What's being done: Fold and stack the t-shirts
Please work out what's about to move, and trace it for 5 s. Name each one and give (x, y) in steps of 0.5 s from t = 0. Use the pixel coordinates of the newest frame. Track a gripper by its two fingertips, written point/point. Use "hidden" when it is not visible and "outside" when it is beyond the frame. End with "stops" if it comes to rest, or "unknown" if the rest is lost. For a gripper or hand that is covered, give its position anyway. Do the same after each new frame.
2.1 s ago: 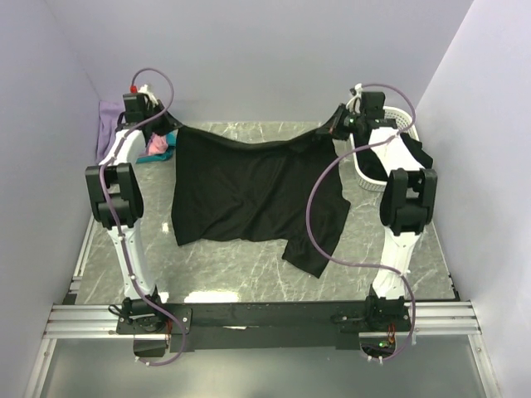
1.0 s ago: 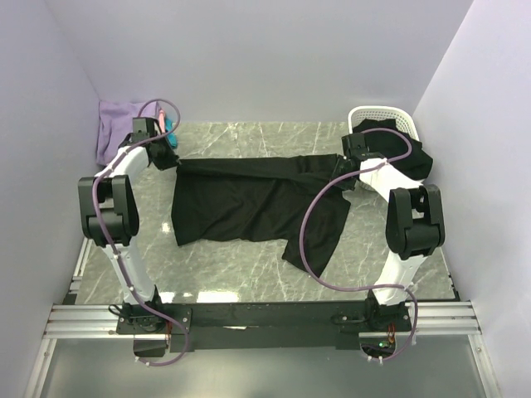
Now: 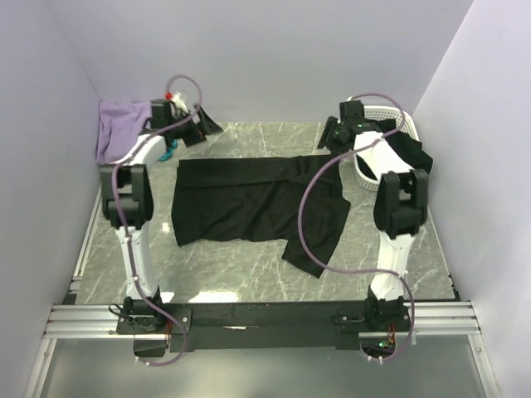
robot's left gripper: (207, 140)/(222, 130) (214, 162)/(228, 151) (204, 152)/(219, 141) (196, 149)/(211, 138) (216, 148)/(235, 141) (216, 172)/(237, 165) (216, 173)/(237, 166) (217, 174)/(237, 167) (217, 173)/(237, 166) (211, 177)/(233, 170) (192, 214)/(214, 204)
robot's right gripper: (318, 147)/(330, 152) (313, 162)/(324, 167) (312, 155)/(323, 160) (315, 154)/(326, 159) (291, 161)/(305, 161) (294, 191)/(305, 188) (290, 185)/(300, 182) (295, 187)/(295, 187) (290, 186)/(290, 186) (288, 195)/(310, 190) (313, 230)/(335, 236)

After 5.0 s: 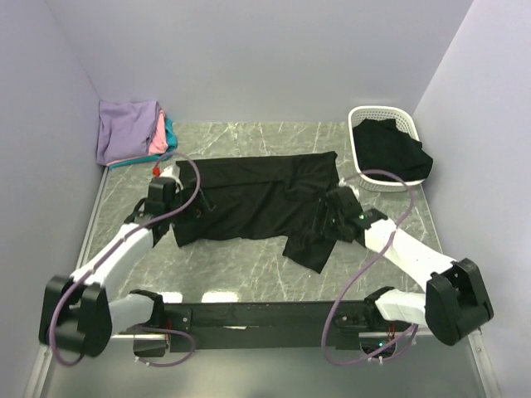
black t-shirt: (263, 202) (263, 202) (263, 202) (263, 202) (266, 202) (269, 205) (272, 210) stops
robot's left gripper: (192, 215)/(214, 204) (177, 235)/(199, 220) (176, 247)/(198, 231) (179, 240)/(191, 232) (181, 224)/(181, 224) (170, 231)/(188, 219) (180, 238)/(203, 224) (186, 255)/(208, 239) (183, 255)/(204, 240) (189, 250)/(195, 246) (191, 239)/(191, 239)
robot's right gripper: (313, 230)/(335, 236) (313, 246)/(330, 255) (314, 254)/(330, 263) (313, 255)/(318, 258) (327, 248)/(327, 248) (342, 255)/(342, 255) (340, 254)/(344, 256) (336, 258)/(345, 265) (337, 267)/(346, 274) (335, 271)/(337, 273) (339, 253)/(339, 253)

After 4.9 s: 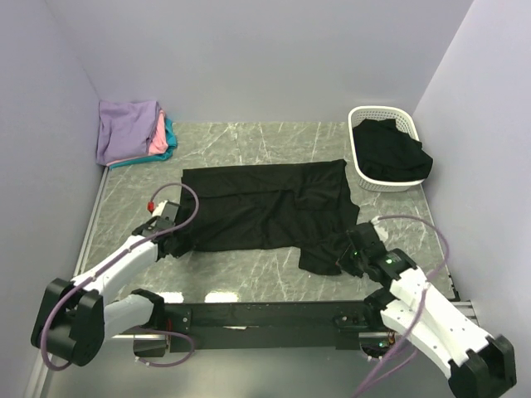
black t-shirt: (273, 211) (274, 211) (274, 209) (272, 204) (271, 202) stops
robot's left gripper: (191, 247)/(191, 247) (191, 237)/(191, 237) (190, 230)/(190, 230) (195, 214)/(195, 214) (197, 204)/(197, 203) (182, 210)/(207, 200) (180, 197)/(205, 186) (183, 201)/(208, 190) stops
robot's right gripper: (337, 263)/(337, 263) (348, 259)/(348, 259) (348, 250)/(348, 250) (348, 224)/(348, 224) (347, 203)/(347, 203) (335, 184)/(352, 190) (328, 208)/(344, 214) (321, 212)/(335, 218) (320, 217)/(330, 221) (322, 212)/(322, 212) (315, 182)/(315, 182)

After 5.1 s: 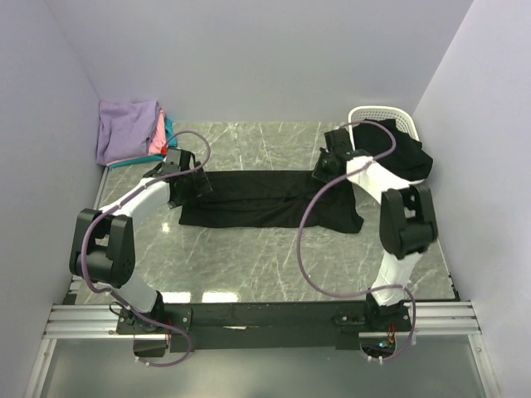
robot's left gripper: (184, 203)/(208, 192) (185, 205)/(209, 194) (186, 206)/(210, 196) (186, 207)/(211, 197) (187, 207)/(211, 197) (187, 207)/(211, 197) (187, 207)/(211, 197) (187, 207)/(211, 197) (187, 206)/(212, 197) (190, 212)/(214, 203) (191, 214)/(215, 205)
robot's right gripper: (314, 180)/(314, 180) (309, 167)/(327, 172) (311, 187)/(329, 191) (313, 188)/(316, 188) (310, 171)/(310, 171) (304, 177)/(318, 179) (311, 187)/(311, 187) (307, 167)/(308, 167) (311, 180)/(334, 182) (332, 208)/(355, 214) (335, 203)/(357, 209)

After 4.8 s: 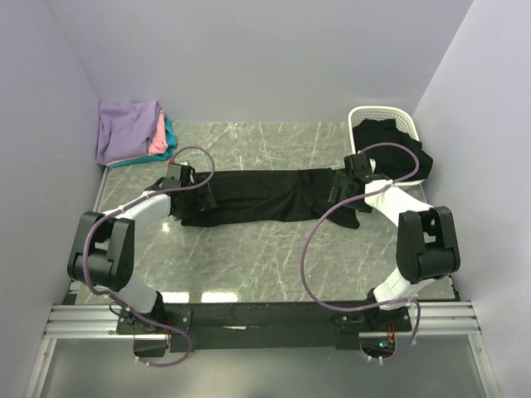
black t-shirt: (270, 197) (271, 197) (274, 197) (278, 198) stops
robot's left gripper: (191, 215)/(215, 206) (191, 215)/(215, 206) (198, 215)/(198, 215) (185, 220)/(190, 219) (196, 207)/(209, 203) (213, 207)/(214, 207) (202, 204)/(202, 204) (185, 215)/(200, 211) (188, 202)/(213, 194) (225, 205)/(248, 200) (225, 204)/(248, 199)
robot's right gripper: (336, 203)/(359, 209) (337, 203)/(348, 207) (353, 212)/(353, 212) (362, 220)/(377, 226) (359, 215)/(376, 223) (354, 217)/(368, 222) (364, 222)/(364, 222) (370, 224)/(374, 226) (356, 201)/(379, 212) (321, 193)/(342, 200) (303, 197)/(324, 199)

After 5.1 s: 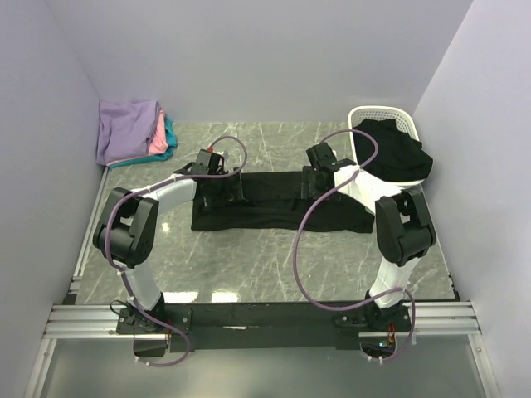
robot's left gripper: (225, 204)/(248, 199) (222, 205)/(246, 200) (222, 206)/(245, 202) (221, 206)/(245, 202) (221, 207)/(245, 202) (221, 206)/(245, 202) (221, 206)/(245, 202) (218, 205)/(242, 201) (197, 195)/(223, 190) (227, 188)/(249, 184) (221, 194)/(243, 189)
robot's right gripper: (308, 199)/(327, 200) (312, 203)/(329, 203) (315, 203)/(320, 203) (309, 202)/(324, 202) (311, 203)/(321, 203) (315, 205)/(318, 204) (318, 200)/(318, 200) (317, 188)/(317, 188) (322, 188)/(342, 190) (326, 192)/(345, 197) (313, 183)/(330, 186)

